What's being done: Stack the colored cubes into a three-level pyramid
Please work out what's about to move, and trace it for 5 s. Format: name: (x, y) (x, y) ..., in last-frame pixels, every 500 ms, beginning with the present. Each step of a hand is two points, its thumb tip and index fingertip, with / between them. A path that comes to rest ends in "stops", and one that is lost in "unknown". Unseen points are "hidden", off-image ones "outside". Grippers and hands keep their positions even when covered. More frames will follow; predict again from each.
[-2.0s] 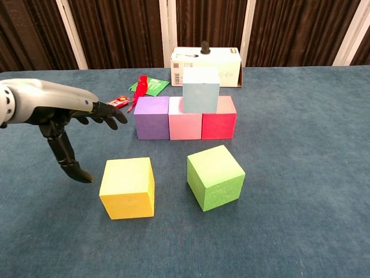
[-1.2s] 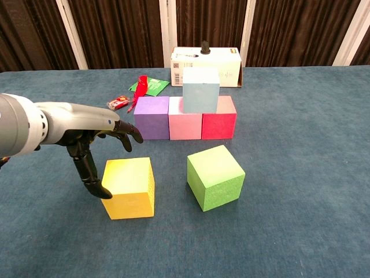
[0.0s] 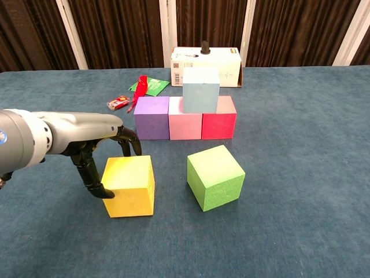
yellow cube: (129, 186) (128, 185) (125, 177) (91, 115) (107, 76) (127, 66) (141, 72) (149, 78) (154, 82) (157, 85) (161, 87)
left robot hand: (113, 195)/(139, 155) (114, 195)/(137, 158) (112, 184)/(134, 149) (73, 120)/(99, 86) (92, 77)/(109, 49) (115, 65)/(129, 42) (132, 71)/(144, 50) (141, 77)/(153, 55) (146, 82)/(159, 60) (148, 84)/(161, 62) (152, 86)/(165, 64)

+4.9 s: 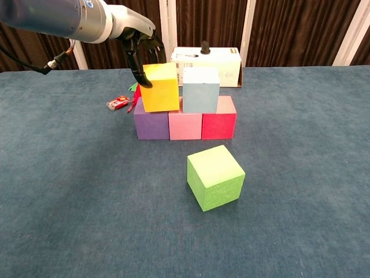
left robot hand: (151, 86)/(164, 64) (156, 87)/(168, 65) (157, 88)/(169, 65) (155, 88)/(167, 66) (156, 88)/(168, 66) (155, 87)/(168, 65) (156, 88)/(169, 65) (156, 89)/(171, 66) (154, 88)/(171, 60) (135, 70)/(154, 37) (95, 76)/(122, 45)

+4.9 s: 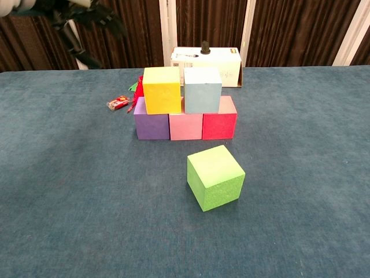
left robot hand: (101, 66)/(127, 36) (73, 115)/(101, 83) (90, 141)/(114, 111) (102, 147)/(125, 116) (108, 149)/(131, 117) (111, 151)/(134, 118) (115, 153)/(136, 119) (117, 152)/(137, 120) (98, 144)/(120, 118) (106, 126)/(128, 96) (115, 123)/(137, 89)

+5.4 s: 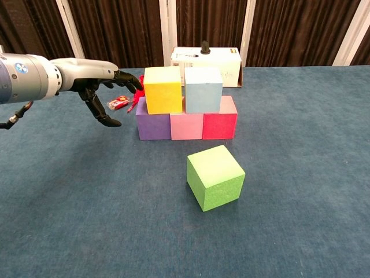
left robot hand: (120, 125)/(142, 89) (125, 126)/(146, 90) (126, 126)/(147, 90) (114, 118)/(136, 83) (47, 52)/(66, 3) outside outside outside outside outside outside
right robot hand: outside outside outside outside outside (369, 182)/(328, 110) (324, 178)/(279, 107) (274, 186)/(231, 123) (237, 190)/(198, 136) (229, 188)/(196, 146) (225, 188)/(199, 155)

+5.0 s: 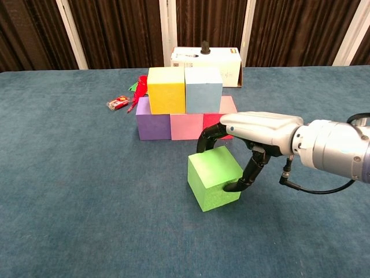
green cube: (216, 178) (227, 164) (259, 113) (246, 45) (177, 29) (167, 44) (181, 50) (183, 52) (185, 55) stops
right robot hand: (225, 188)/(199, 155) (236, 173)/(211, 139) (270, 118)/(244, 84) (252, 43)/(232, 15) (177, 24)/(170, 3) (168, 40)/(162, 19) (182, 47)/(175, 25) (184, 50)/(177, 28) stops

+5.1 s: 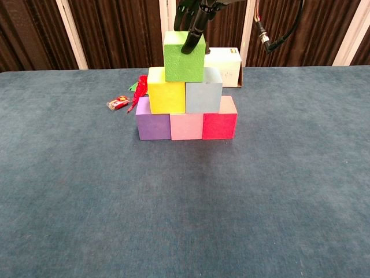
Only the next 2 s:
right robot hand: (184, 52)/(176, 30) (195, 46)/(182, 8) (346, 7)/(335, 0) outside outside

